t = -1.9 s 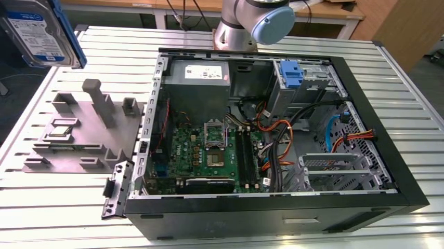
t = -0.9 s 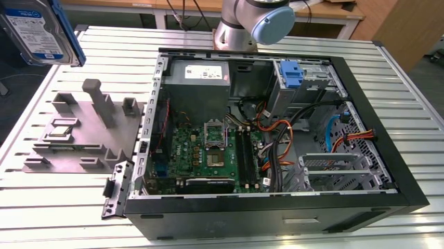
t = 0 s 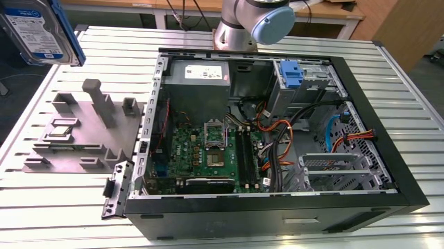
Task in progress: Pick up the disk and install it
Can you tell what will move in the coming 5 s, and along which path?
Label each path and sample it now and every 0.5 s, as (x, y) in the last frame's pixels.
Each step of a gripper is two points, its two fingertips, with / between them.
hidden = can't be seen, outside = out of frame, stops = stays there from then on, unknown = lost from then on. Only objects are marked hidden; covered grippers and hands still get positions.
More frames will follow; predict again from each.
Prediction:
hard disk in blue caddy: (39, 29) (38, 28) (38, 26) (37, 25) (36, 24) (36, 23) (36, 22) stops
gripper: (8, 7)/outside (7, 5)/outside (5, 2)/outside (4, 0)/outside outside outside outside outside outside outside outside

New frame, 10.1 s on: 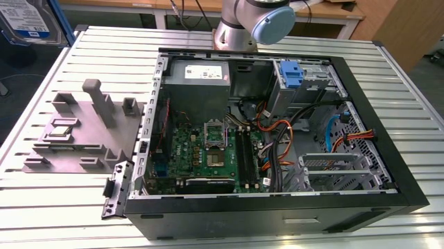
hard disk in blue caddy: (31, 15) (31, 15) (30, 14) (30, 13) (32, 13) (34, 13) (36, 13) (37, 13) (38, 13) (40, 13) (42, 13)

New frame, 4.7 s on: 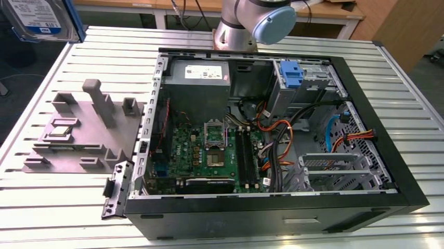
hard disk in blue caddy: (41, 13) (43, 13) (44, 13) (46, 13) (47, 13) (48, 13) (49, 13) (50, 13) stops

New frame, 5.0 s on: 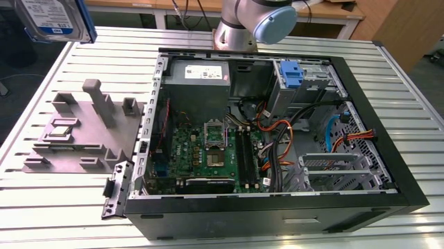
hard disk in blue caddy: (53, 13) (54, 13) (55, 14) (56, 14) (57, 14) (59, 14) (60, 14) (61, 14) stops

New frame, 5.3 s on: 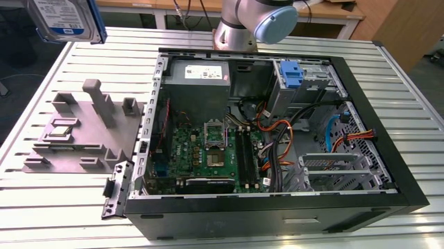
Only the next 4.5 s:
hard disk in blue caddy: (65, 14) (66, 14) (67, 14) (69, 14) (70, 14) (72, 14) (73, 14) (74, 14) stops

